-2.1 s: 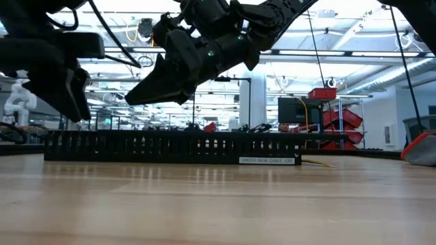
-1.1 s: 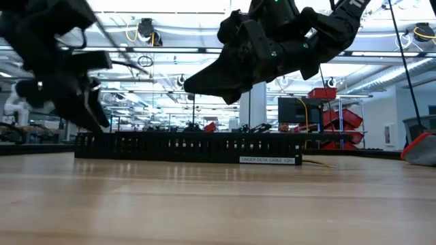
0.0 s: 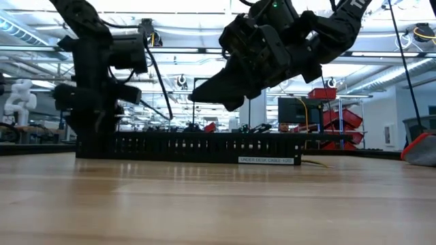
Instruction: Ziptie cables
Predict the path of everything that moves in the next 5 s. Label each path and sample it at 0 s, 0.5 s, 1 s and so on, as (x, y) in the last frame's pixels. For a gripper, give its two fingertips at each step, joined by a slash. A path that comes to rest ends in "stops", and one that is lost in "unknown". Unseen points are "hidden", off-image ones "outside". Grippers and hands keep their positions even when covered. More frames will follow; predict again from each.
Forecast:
black slotted cable tray: (188, 148) (203, 148) (209, 148) (215, 148) (219, 148) (219, 148) (219, 148) (218, 148) (236, 142) (249, 149) (250, 149)
black cable tray lid: (232, 135) (247, 135) (250, 136) (252, 136) (254, 136) (253, 136) (251, 136) (249, 136) (271, 131) (290, 135) (292, 135)
yellow cable: (313, 162) (325, 161) (333, 161) (341, 161) (348, 161) (348, 161) (348, 161) (348, 161) (367, 161) (402, 165) (403, 165)
robot's left gripper: (109, 147)/(93, 151) (118, 156)/(110, 159) (135, 158)/(127, 161) (141, 155)/(133, 158) (141, 153)/(133, 158) (142, 152)/(136, 156) (142, 152)/(136, 156) (144, 152)/(137, 156) (156, 142)/(151, 144) (157, 155)/(149, 157) (163, 141)/(155, 141)
robot's right gripper: (192, 93)/(190, 96) (197, 98)/(195, 102) (194, 96)/(193, 100) (175, 118)/(175, 118) (174, 131)/(174, 131) (171, 138)/(171, 138) (165, 149)/(165, 149) (158, 140)/(158, 140) (163, 84)/(163, 87) (184, 111)/(185, 112) (193, 125)/(193, 125)

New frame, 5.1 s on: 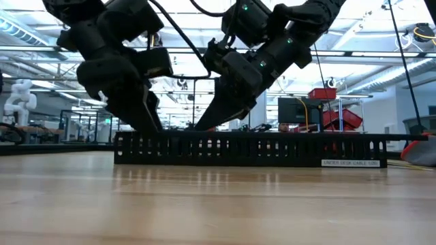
black slotted cable tray: (251, 149) (254, 149) (257, 150) (258, 150) (260, 150) (260, 150) (255, 150) stops
black cable tray lid: (292, 135) (296, 135) (299, 135) (300, 135) (302, 135) (302, 135) (296, 135) (290, 135) (288, 135) stops
yellow cable: (403, 165) (406, 165) (410, 165) (411, 165) (413, 166) (412, 166) (405, 165) (399, 164) stops
robot's left gripper: (163, 138)/(156, 138) (140, 136)/(131, 136) (151, 145)/(143, 148) (157, 134)/(148, 135) (163, 147)/(155, 151) (165, 158)/(158, 162) stops
robot's right gripper: (196, 130)/(196, 130) (199, 134)/(199, 134) (200, 135)/(200, 135) (200, 135)/(200, 135) (200, 135)/(200, 135) (200, 136)/(200, 136) (195, 140)/(195, 140) (191, 142)/(191, 142) (197, 135)/(197, 135) (189, 128)/(189, 128) (192, 116)/(192, 116)

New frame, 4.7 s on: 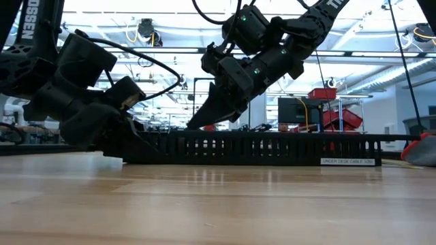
black slotted cable tray: (252, 149) (252, 149) (253, 149) (254, 149) (255, 148) (258, 148) stops
black cable tray lid: (287, 135) (284, 135) (278, 135) (270, 134) (268, 134) (271, 133) (271, 134) (270, 135) (270, 135) (275, 135) (275, 135)
yellow cable: (396, 163) (396, 163) (397, 163) (399, 163) (401, 163) (404, 164) (404, 164) (404, 164) (404, 164) (408, 164) (408, 164)
robot's left gripper: (166, 158)/(160, 159) (166, 158)/(161, 159) (167, 157)/(161, 159) (167, 157)/(162, 159) (168, 157)/(163, 159) (171, 155)/(166, 157) (172, 156)/(167, 157) (174, 151)/(166, 149) (162, 160)/(149, 152) (141, 138)/(125, 134) (144, 142)/(131, 142)
robot's right gripper: (188, 126)/(188, 126) (203, 118)/(203, 118) (196, 132)/(196, 132) (168, 138)/(168, 138) (166, 122)/(166, 122) (176, 110)/(176, 110) (177, 131)/(177, 131) (179, 135)/(179, 135) stops

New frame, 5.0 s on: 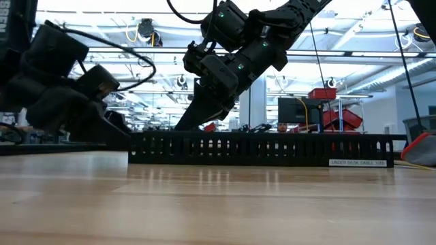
black cable tray lid: (275, 135) (275, 135) (277, 135) (278, 135) (276, 135) (275, 135) (272, 135) (268, 135) (265, 135) (265, 135) (261, 135)
robot's left gripper: (144, 142)/(131, 142) (146, 152)/(136, 153) (150, 159)/(143, 160) (152, 159)/(145, 160) stops
robot's right gripper: (178, 135)/(178, 135) (178, 135)/(178, 135) (178, 137)/(178, 137) (178, 140)/(178, 140) (170, 133)/(170, 133) (170, 100)/(171, 101) (171, 128)/(171, 128) (165, 129)/(165, 129) (159, 127)/(159, 127) (159, 125)/(159, 125) (153, 132)/(153, 132)

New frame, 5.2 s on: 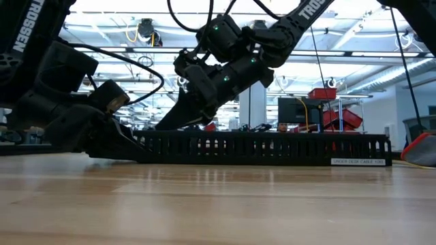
robot's right gripper: (158, 132)/(158, 132) (168, 143)/(168, 143) (185, 139)/(185, 139) (182, 115)/(182, 115) (139, 121)/(139, 121) (130, 131)/(130, 131) (133, 126)/(133, 126) (122, 112)/(122, 112) (130, 126)/(130, 126) (153, 132)/(153, 132) (163, 115)/(163, 115)

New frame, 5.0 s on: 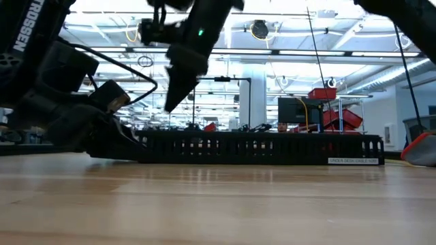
black slotted cable tray: (261, 149) (243, 144) (247, 148) (244, 148) (245, 148) (246, 148) (247, 148) (247, 148) (247, 148) (224, 148) (187, 148)
black cable tray lid: (257, 135) (240, 130) (244, 132) (242, 134) (242, 134) (243, 134) (243, 134) (243, 134) (243, 134) (221, 133) (184, 134)
yellow cable: (399, 163) (385, 163) (399, 164) (389, 164) (388, 163) (389, 163) (389, 163) (389, 163) (389, 163) (369, 163) (329, 163)
gray work glove with red cuff: (424, 150) (424, 150) (424, 150) (424, 150) (424, 150) (424, 150) (424, 150) (423, 150) (422, 152) (407, 152) (405, 151)
robot's left gripper: (153, 159)/(147, 160) (136, 152)/(127, 150) (133, 162)/(121, 160) (134, 170)/(122, 165) (124, 162)/(106, 149) (144, 137)/(135, 135) (181, 96)/(180, 90) (232, 55)/(236, 47) (260, 98)/(269, 93) (243, 117)/(252, 116) (242, 102)/(249, 99)
robot's right gripper: (163, 115)/(163, 115) (200, 90)/(200, 90) (202, 91)/(202, 91) (208, 75)/(208, 75) (233, 65)/(233, 65) (280, 81)/(280, 81) (290, 98)/(290, 98) (355, 120)/(355, 120) (377, 156)/(377, 156) (338, 144)/(338, 144) (310, 138)/(310, 138)

